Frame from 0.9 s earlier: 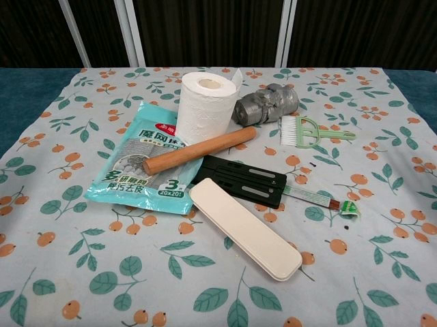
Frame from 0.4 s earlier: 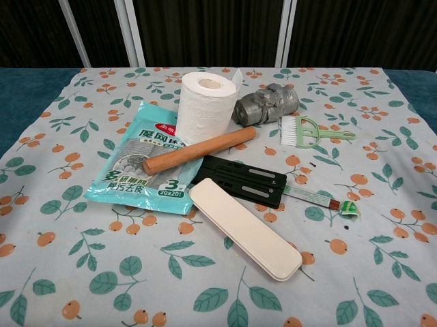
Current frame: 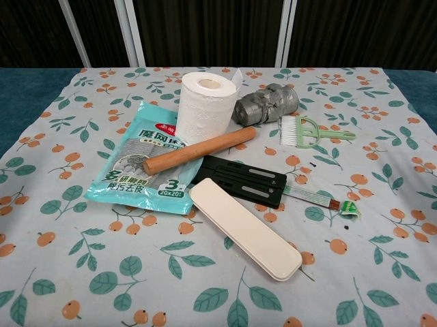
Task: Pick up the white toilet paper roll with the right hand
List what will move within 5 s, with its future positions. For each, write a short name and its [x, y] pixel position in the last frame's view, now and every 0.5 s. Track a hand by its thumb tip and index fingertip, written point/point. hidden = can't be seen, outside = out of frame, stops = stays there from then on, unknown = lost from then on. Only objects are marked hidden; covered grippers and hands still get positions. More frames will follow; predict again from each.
white toilet paper roll: [206, 109] [206, 109] [206, 109] [206, 109] [206, 109] [203, 110] [206, 108] [206, 108] [206, 103] [212, 80] [258, 17]
five-fingered robot hand: outside [436, 170]/[419, 101] [349, 142]/[324, 67] [285, 108]/[270, 46] [243, 114]/[222, 57] [213, 120]/[185, 66] [203, 110]/[182, 55] [206, 115]/[182, 65] [204, 106]/[187, 64] [210, 76]/[203, 35] outside

